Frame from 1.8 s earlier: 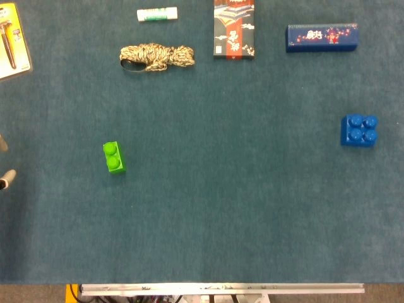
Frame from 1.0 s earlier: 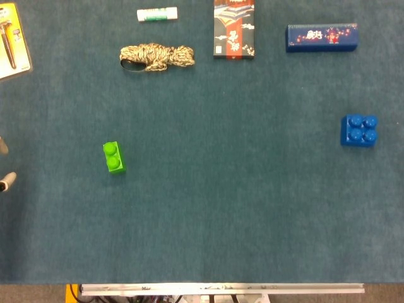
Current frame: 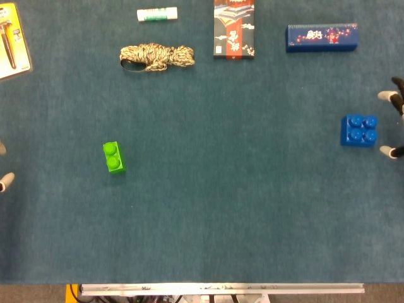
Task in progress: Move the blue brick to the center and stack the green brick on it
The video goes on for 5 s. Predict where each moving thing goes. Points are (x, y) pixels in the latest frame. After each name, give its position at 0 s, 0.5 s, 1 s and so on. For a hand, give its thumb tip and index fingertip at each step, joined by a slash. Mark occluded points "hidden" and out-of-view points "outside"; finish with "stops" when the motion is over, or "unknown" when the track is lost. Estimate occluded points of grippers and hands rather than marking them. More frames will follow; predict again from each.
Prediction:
blue four-stud brick: (359, 131) (359, 131) (359, 131) (355, 130) (336, 127) (304, 120) (273, 114) (245, 117) (222, 126) (215, 128) (205, 132)
left robot hand: (13, 175)/(4, 153) (14, 175)/(5, 153) (13, 175)/(5, 153) (11, 175)/(3, 153) (11, 177)/(3, 154) (3, 181)/(0, 158) outside outside outside outside outside
right robot hand: (381, 148)/(379, 96) (371, 148)/(368, 99) (361, 148)/(359, 105) (353, 147)/(351, 111) (334, 143)/(331, 110) (304, 138)/(298, 103) (276, 131)/(266, 98) (248, 133)/(237, 101) (227, 141)/(213, 111) (220, 144)/(203, 116) (211, 147)/(192, 121)

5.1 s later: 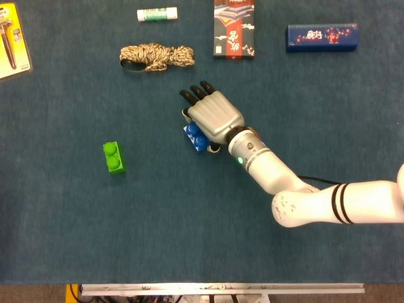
left robot hand: outside outside outside (16, 200)/(12, 173) (50, 187)/(52, 144) (82, 182)/(90, 130) (102, 182)/(112, 131) (106, 177)/(114, 128) (112, 176)/(117, 127) (118, 177)/(121, 128) (114, 170)/(114, 121)
right robot hand: (208, 148)/(189, 122) (208, 150)/(189, 124) (218, 144)/(181, 95) (271, 130)/(236, 75) (366, 139)/(352, 82) outside outside outside outside outside outside

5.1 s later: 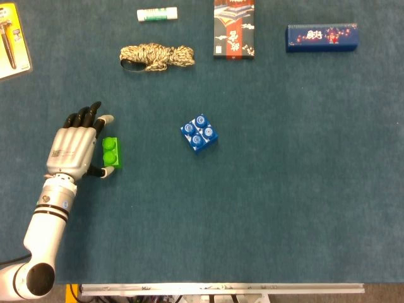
green two-stud brick: (112, 153) (112, 153) (111, 153) (111, 154) (112, 155) (116, 146) (131, 137) (153, 137) (160, 135) (165, 133) (167, 133)
left robot hand: (112, 169)/(112, 119) (114, 170)/(114, 134) (112, 169)/(111, 136) (112, 170)/(110, 138) (113, 170)/(110, 138) (116, 163)/(116, 131) (130, 155)/(131, 121) (152, 154)/(154, 120) (158, 152)/(163, 119) (163, 151)/(168, 117) (166, 150)/(169, 116)

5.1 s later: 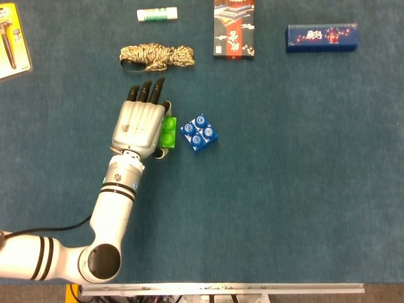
green two-stud brick: (167, 133) (183, 139) (196, 143) (192, 137) (188, 134) (191, 128) (193, 124) (194, 122) (192, 125) (191, 123) (193, 127)
left robot hand: (167, 150)/(169, 116) (179, 156)/(185, 122) (189, 158)/(201, 126) (182, 150)/(201, 121) (175, 146)/(199, 120) (178, 138)/(203, 116) (179, 133)/(206, 113) (178, 130)/(208, 113) (177, 131)/(208, 117) (176, 129)/(207, 115) (178, 133)/(209, 120)

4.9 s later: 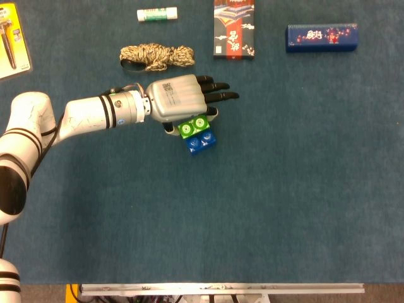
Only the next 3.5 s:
left robot hand: (179, 133)/(210, 119) (175, 133)/(206, 121) (175, 136)/(206, 124) (169, 132)/(221, 109) (146, 127)/(200, 95) (98, 135)/(141, 85) (58, 150)/(80, 88) (49, 155)/(61, 94)

